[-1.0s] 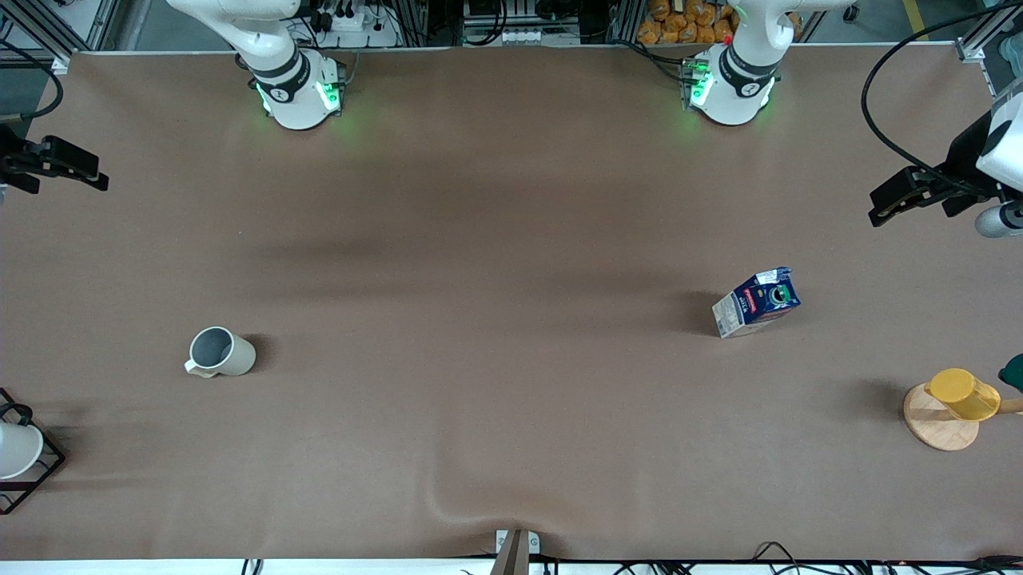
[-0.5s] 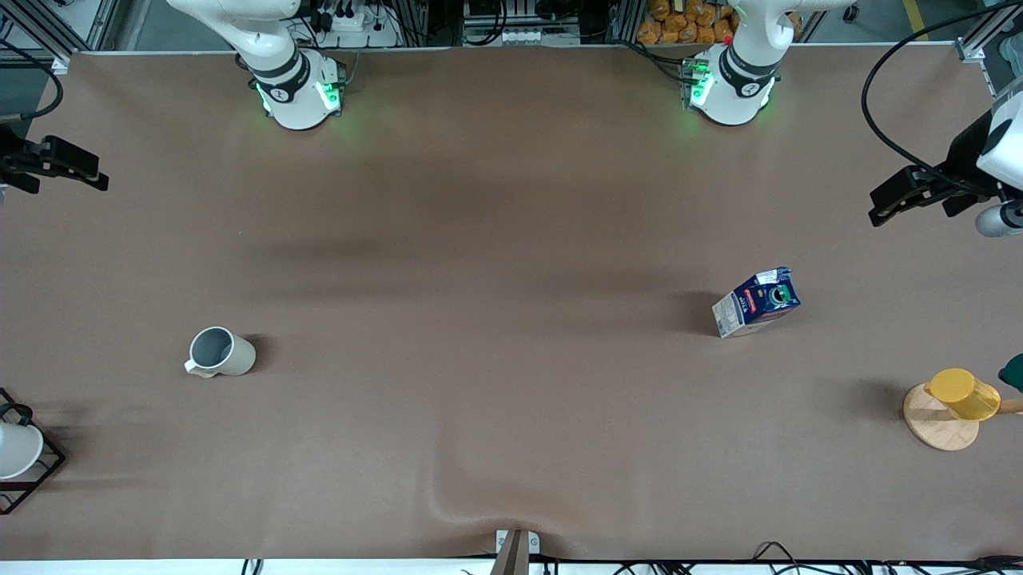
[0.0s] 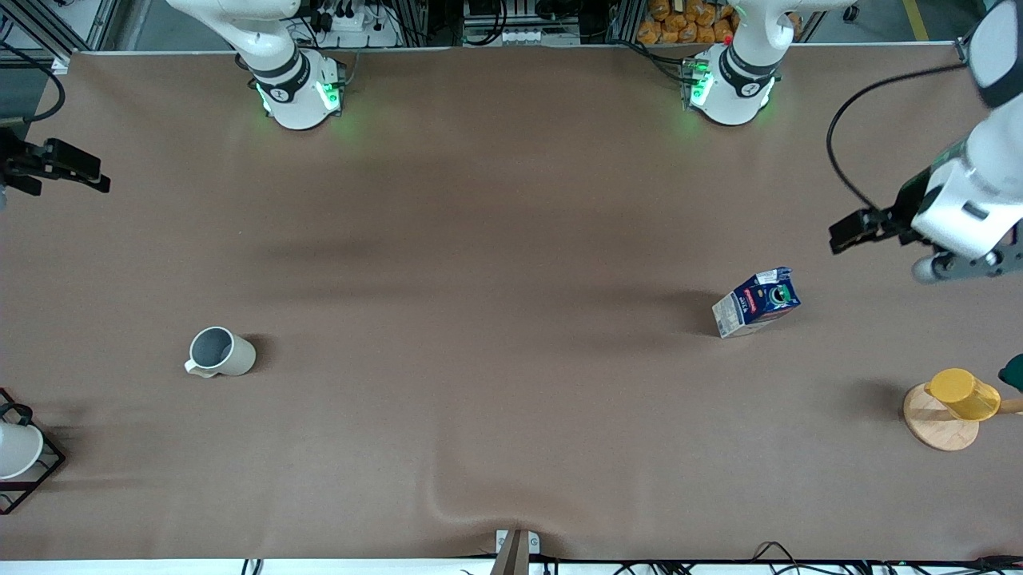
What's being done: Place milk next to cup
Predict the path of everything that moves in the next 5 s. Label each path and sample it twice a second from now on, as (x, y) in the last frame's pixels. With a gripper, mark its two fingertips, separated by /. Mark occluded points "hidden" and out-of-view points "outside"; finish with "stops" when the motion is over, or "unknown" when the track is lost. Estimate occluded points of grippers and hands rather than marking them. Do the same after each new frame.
white cup: (222, 351) (222, 351) (222, 351) (222, 351) (223, 351) (226, 347) (229, 343) (243, 338) (305, 329) (377, 317) (446, 306)
blue and white milk carton: (756, 302) (756, 302) (756, 302) (756, 302) (756, 302) (756, 302) (756, 302) (757, 303) (751, 293) (740, 287) (728, 284)
robot's left gripper: (836, 249)/(898, 240) (796, 288)/(850, 280) (777, 295)/(828, 287) (763, 298)/(810, 290) (755, 301)/(802, 292) (755, 300)/(802, 292) (756, 298)/(795, 291) (764, 298)/(785, 294) (761, 290)/(784, 286) (735, 272)/(761, 270) (729, 268)/(754, 265)
robot's right gripper: (42, 189)/(106, 187) (65, 226)/(125, 224) (133, 308)/(182, 306) (172, 348)/(216, 346) (182, 349)/(224, 346) (205, 346)/(219, 344) (210, 343)/(212, 343) (221, 340)/(224, 340) (272, 334)/(274, 334) (380, 303)/(382, 303) (445, 288)/(447, 289)

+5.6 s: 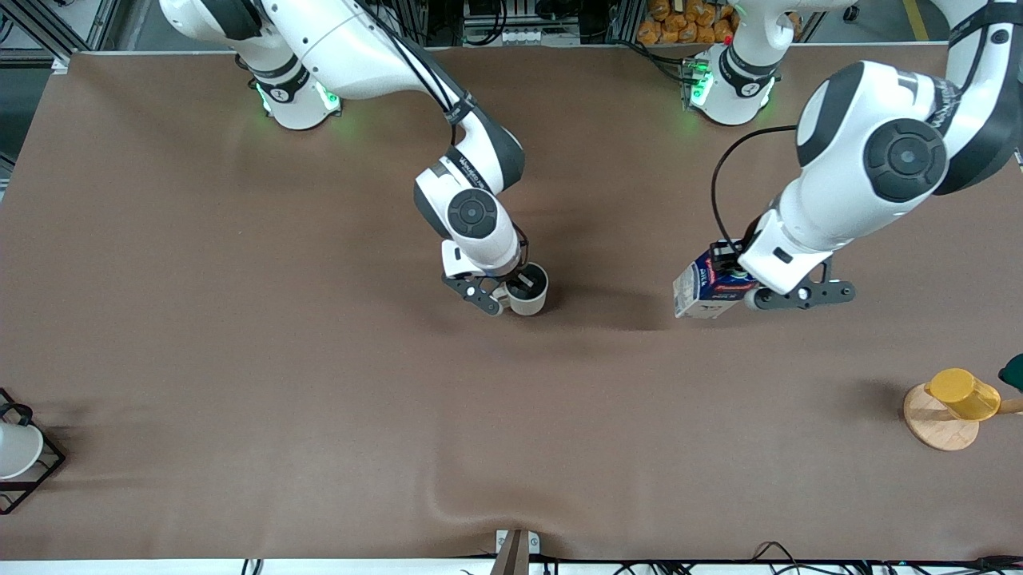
blue and white milk carton: (714, 281) (682, 274) (641, 264) (572, 249) (535, 233) (532, 237) stops
robot's left gripper: (720, 269)/(745, 267) (705, 269)/(729, 266) (641, 250)/(665, 248) (573, 237)/(595, 234) (529, 221)/(550, 218) (518, 228)/(539, 225) (517, 234)/(538, 231) (503, 242)/(550, 236) (585, 265)/(640, 249) (777, 243)/(835, 217) (879, 225)/(939, 202)
robot's right gripper: (510, 280)/(513, 282) (499, 276)/(526, 294) (475, 281)/(511, 306) (381, 295)/(426, 312) (244, 313)/(293, 316) (109, 289)/(165, 277) (46, 208)/(110, 203) (29, 192)/(95, 189) (13, 181)/(83, 180) stops

